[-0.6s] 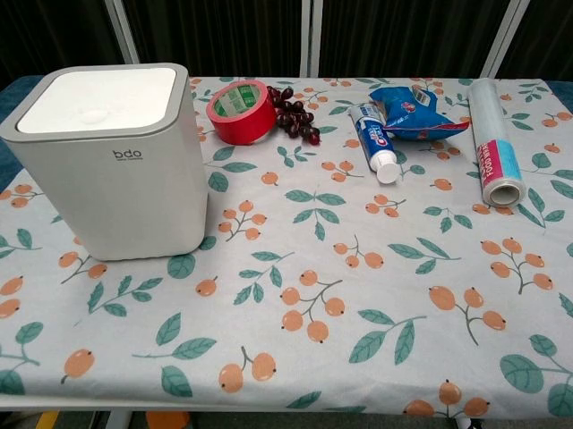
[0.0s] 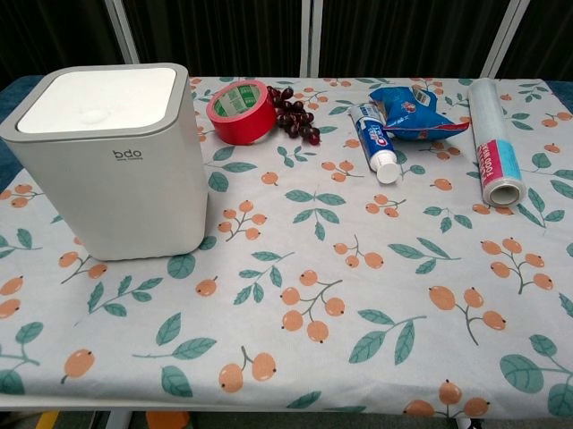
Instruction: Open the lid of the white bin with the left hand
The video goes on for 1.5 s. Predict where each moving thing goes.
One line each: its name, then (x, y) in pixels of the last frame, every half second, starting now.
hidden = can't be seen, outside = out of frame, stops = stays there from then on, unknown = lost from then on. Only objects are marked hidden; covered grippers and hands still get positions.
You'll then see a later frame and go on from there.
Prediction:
white bin lid: (100, 99) (100, 99) (99, 98) (104, 64)

